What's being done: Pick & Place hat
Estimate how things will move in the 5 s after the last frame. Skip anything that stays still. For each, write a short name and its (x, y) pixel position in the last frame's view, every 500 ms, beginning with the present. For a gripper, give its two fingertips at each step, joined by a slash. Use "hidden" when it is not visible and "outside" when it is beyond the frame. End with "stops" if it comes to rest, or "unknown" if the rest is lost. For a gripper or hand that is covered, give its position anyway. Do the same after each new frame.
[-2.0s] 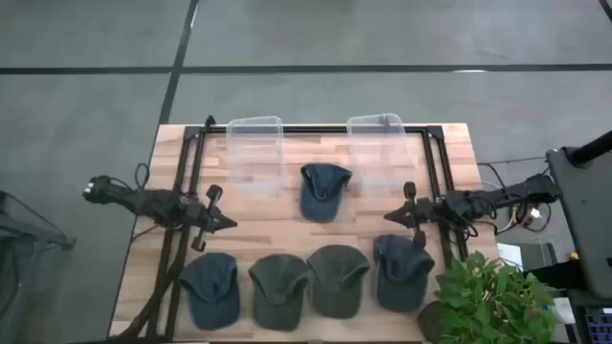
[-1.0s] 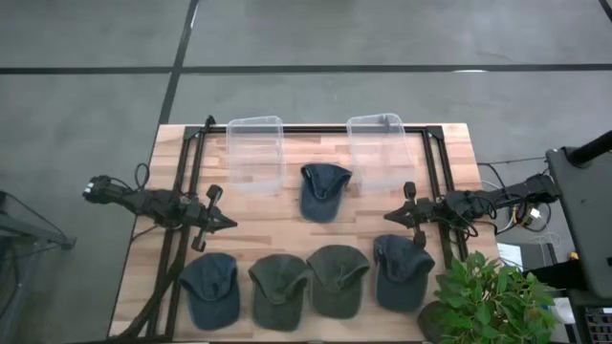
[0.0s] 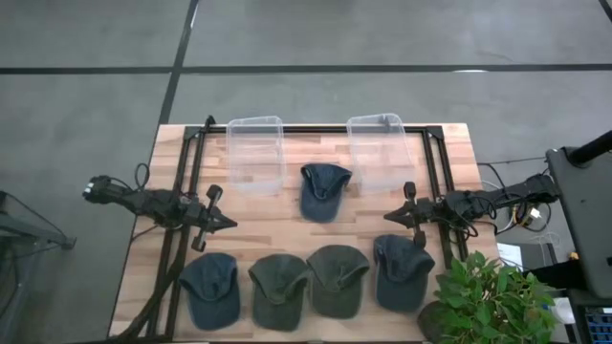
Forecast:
blue baseball cap: (324, 191) (324, 191) (324, 191) (324, 191) (324, 191) (324, 191) (324, 191) (324, 191) (324, 191) (311, 194) (315, 183)
robot's right gripper: (384, 218)/(384, 218) (384, 217)/(384, 217) (390, 209)/(390, 209) (380, 213)/(378, 210) (348, 218)/(349, 212) (325, 243)/(334, 238) (328, 230)/(339, 226) (326, 219)/(336, 219) (330, 211)/(337, 210) (333, 207)/(333, 207) (340, 197)/(340, 197)

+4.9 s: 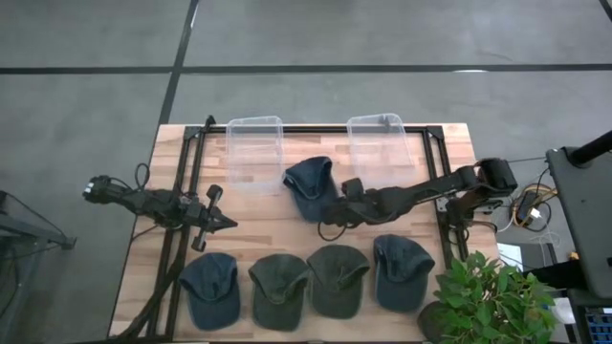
blue baseball cap: (312, 189) (326, 161) (347, 153) (368, 145) (377, 148) (374, 155) stops
robot's right gripper: (336, 200)/(336, 200) (354, 174)/(354, 174) (383, 155)/(384, 155) (393, 153)/(394, 153) (398, 163)/(398, 163) (393, 166)/(395, 166) (381, 169)/(396, 163) (368, 191)/(382, 183) (370, 240)/(384, 233) (371, 279)/(385, 272) (375, 286)/(387, 278)

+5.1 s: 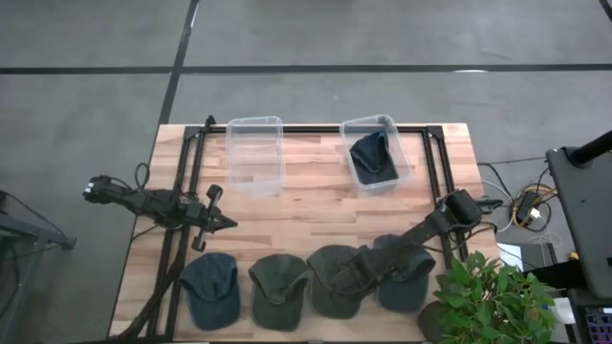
blue baseball cap: (402, 272) (399, 268) (402, 262) (406, 244) (401, 214) (395, 184) (389, 157) (380, 143) (371, 149) stops
robot's right gripper: (376, 285)/(387, 278) (382, 283)/(384, 282) (395, 272)/(396, 272) (399, 253)/(399, 253) (401, 242)/(401, 242) (408, 230)/(408, 230) (402, 168)/(403, 168) (377, 161)/(377, 161) (363, 164)/(364, 164) (362, 169)/(366, 167) (356, 157)/(368, 151)

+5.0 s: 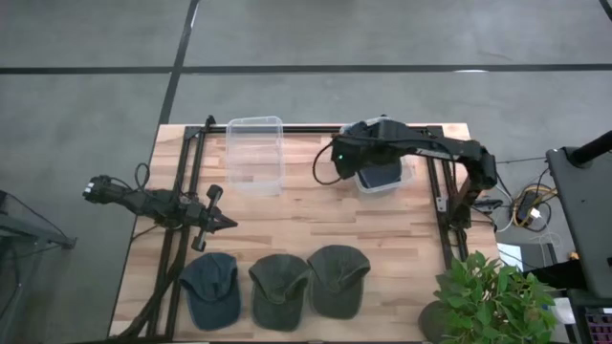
robot's left gripper: (237, 226)/(237, 226) (237, 226)/(237, 226) (237, 226)/(237, 226) (237, 226)/(237, 226) (237, 226)/(237, 226) (237, 226)/(237, 226) (237, 226)/(237, 226) (237, 226)/(237, 226) (229, 221)/(229, 221) (228, 210)/(228, 210) (243, 212)/(240, 217)
robot's right gripper: (356, 157)/(368, 151) (345, 149)/(355, 144) (348, 147)/(353, 145) (356, 150)/(358, 149) (360, 140)/(370, 135) (330, 143)/(342, 134) (319, 194)/(327, 179) (314, 230)/(318, 214) (317, 236)/(321, 220) (318, 243)/(322, 227) (317, 244)/(321, 229)

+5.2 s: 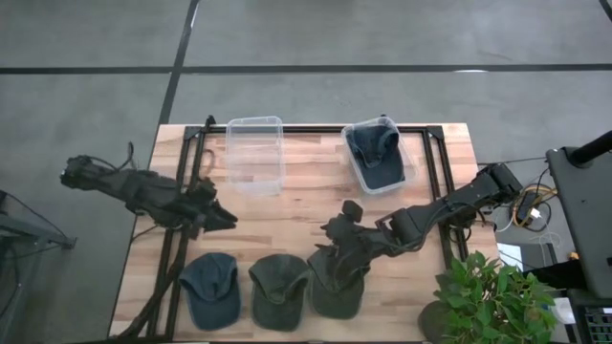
blue baseball cap: (210, 290) (210, 290) (210, 290) (210, 290) (210, 291) (208, 294) (208, 295) (208, 296) (209, 296) (217, 267) (237, 228)
robot's left gripper: (241, 223)/(241, 229) (236, 230)/(238, 237) (223, 244)/(225, 250) (221, 262)/(222, 270) (241, 267)/(240, 276) (237, 271)/(234, 280) (234, 269)/(229, 278) (233, 266)/(228, 274) (229, 269)/(229, 269) (227, 243)/(227, 243) (245, 216)/(245, 216)
robot's right gripper: (315, 245)/(320, 230) (317, 246)/(322, 232) (324, 248)/(330, 234) (326, 263)/(330, 248) (325, 262)/(330, 248) (325, 264)/(330, 250) (322, 265)/(327, 251) (321, 266)/(326, 251) (321, 266)/(326, 252) (316, 267)/(320, 252) (301, 242)/(306, 228)

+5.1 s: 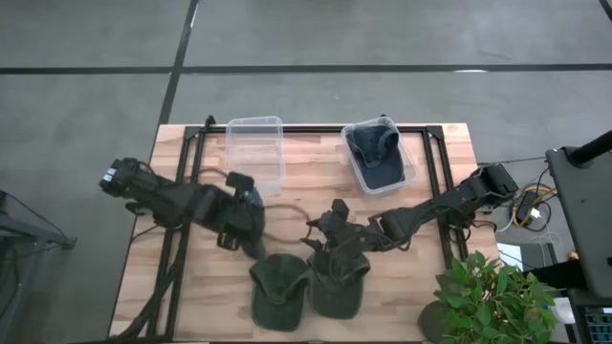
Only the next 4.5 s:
blue baseball cap: (241, 221) (249, 215) (257, 209) (264, 204) (269, 207) (272, 208) (307, 179) (349, 144) (370, 142) (373, 149)
robot's left gripper: (248, 209)/(248, 209) (258, 192)/(258, 192) (262, 188)/(262, 188) (263, 187)/(263, 187) (261, 188)/(261, 188) (265, 186)/(266, 189) (273, 166)/(274, 180) (284, 170)/(284, 185) stops
robot's right gripper: (301, 239)/(306, 225) (298, 227)/(304, 213) (284, 226)/(291, 210) (276, 217)/(285, 200) (285, 210)/(285, 209) (289, 211)/(289, 210) (307, 191)/(307, 191) (371, 137)/(371, 137) (395, 140)/(395, 140) (389, 150)/(389, 150)

